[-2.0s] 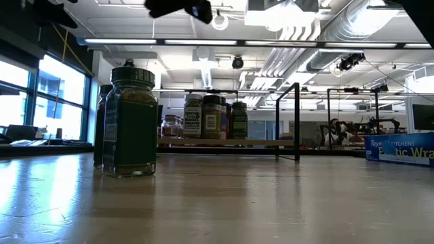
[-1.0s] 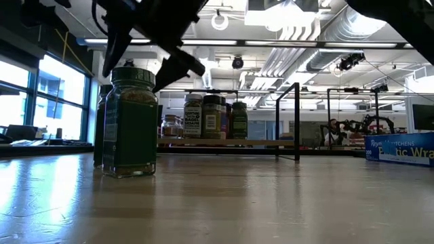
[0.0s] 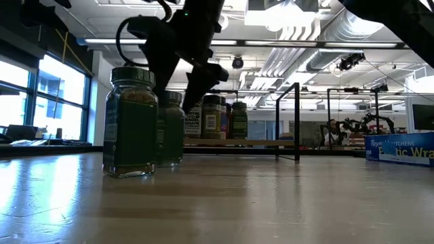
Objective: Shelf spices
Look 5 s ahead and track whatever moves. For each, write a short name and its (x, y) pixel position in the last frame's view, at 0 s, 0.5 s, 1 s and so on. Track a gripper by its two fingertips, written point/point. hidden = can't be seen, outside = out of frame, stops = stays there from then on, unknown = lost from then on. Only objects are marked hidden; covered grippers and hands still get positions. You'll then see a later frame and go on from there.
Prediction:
green spice jar: (169, 129) (199, 88) (233, 76) (240, 97) (239, 110) (238, 113) (237, 115) (237, 117) (237, 119) (244, 118) (249, 118)
robot's left gripper: (67, 31)/(70, 9) (67, 31)/(70, 9) (76, 28)/(78, 6) (79, 28)/(83, 8) stops
robot's right gripper: (157, 104)/(185, 113) (173, 102)/(189, 109) (238, 59)/(239, 64) (238, 88)/(237, 93) (238, 94)/(237, 98) (236, 95)/(236, 98) (235, 98)/(237, 101) (234, 97)/(236, 101) (235, 99)/(240, 102) (238, 93)/(246, 96) (241, 85)/(247, 88)

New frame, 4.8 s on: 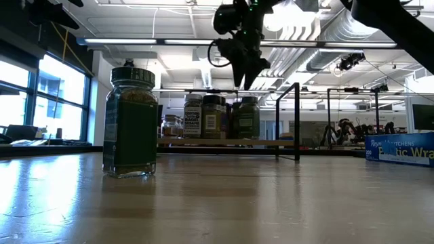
green spice jar: (249, 118) (249, 118) (249, 118) (254, 124) (271, 131) stops
robot's right gripper: (237, 86)/(245, 90) (247, 90)/(250, 90) (247, 100)/(247, 100) (240, 102)/(240, 102) (242, 76)/(242, 76) (242, 93)/(245, 98) (244, 105)/(247, 107) (235, 43)/(240, 51) (253, 99)/(256, 103) (252, 119)/(258, 122) (249, 131)/(254, 132)

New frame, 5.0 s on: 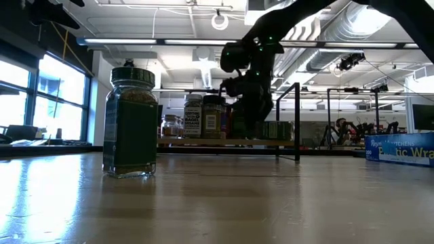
green spice jar: (271, 131) (252, 125) (244, 126) (243, 131) (243, 131) (244, 129) (242, 99) (207, 11) hidden hidden hidden
robot's left gripper: (80, 29)/(84, 8) (79, 29)/(84, 8) (81, 28)/(85, 8) (81, 28)/(85, 8) (80, 28)/(85, 8) (80, 29)/(86, 8) (81, 29)/(87, 9) outside outside outside outside
robot's right gripper: (249, 131)/(254, 132) (244, 128)/(249, 129) (227, 84)/(230, 87) (240, 96)/(240, 101) (240, 112)/(241, 116) (242, 133)/(244, 135) (248, 115)/(251, 118) outside/(194, 4) outside outside outside

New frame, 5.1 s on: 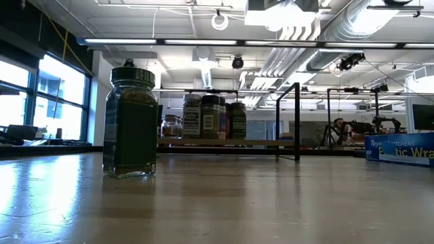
green spice jar: hidden hidden hidden hidden hidden hidden hidden (248, 98) (243, 112) (241, 117) (241, 118)
robot's left gripper: outside outside outside outside outside outside (182, 20)/outside (157, 11)/outside stops
robot's right gripper: outside outside outside outside outside outside outside (229, 69)/(230, 75) (228, 94)/(230, 98) (230, 102)/(233, 106) (226, 92)/(228, 94)

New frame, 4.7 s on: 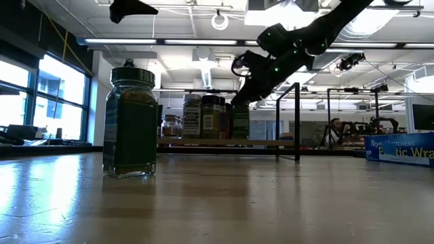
robot's left gripper: (159, 13)/outside (159, 13)/outside (159, 13)/outside (159, 13)/outside (159, 13)/outside (159, 13)/outside (159, 13)/outside (159, 13)/outside (159, 13)/outside (159, 13)/outside (125, 12)/outside
robot's right gripper: (231, 103)/(233, 105) (233, 82)/(235, 86) (256, 112)/(257, 113) (247, 123)/(247, 123) (244, 118)/(244, 118) (243, 97)/(243, 97) (228, 93)/(228, 93) (233, 100)/(233, 100) (236, 101)/(236, 101) (233, 81)/(233, 81) outside

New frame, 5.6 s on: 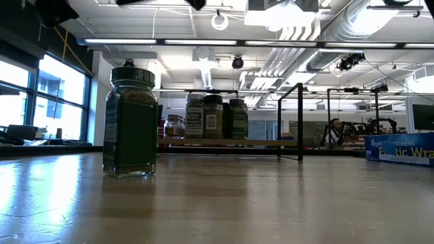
green spice jar: (130, 123) (130, 123) (130, 123) (146, 119) (185, 111) (225, 104) (244, 110) (243, 117) (242, 117) stops
robot's left gripper: (80, 17)/outside (71, 25)/outside (71, 25)/outside (70, 26)/outside (70, 26)/outside (79, 21)/outside (86, 24)/outside (90, 23)/outside stops
robot's right gripper: outside (113, 45)/(151, 66) (113, 63)/(152, 83) (121, 91)/(161, 106) (158, 55)/(176, 67) (233, 69)/(230, 74) (242, 93)/(238, 98) (243, 102)/(240, 104) (241, 105)/(239, 106) (237, 97)/(235, 98) (242, 81)/(240, 84)

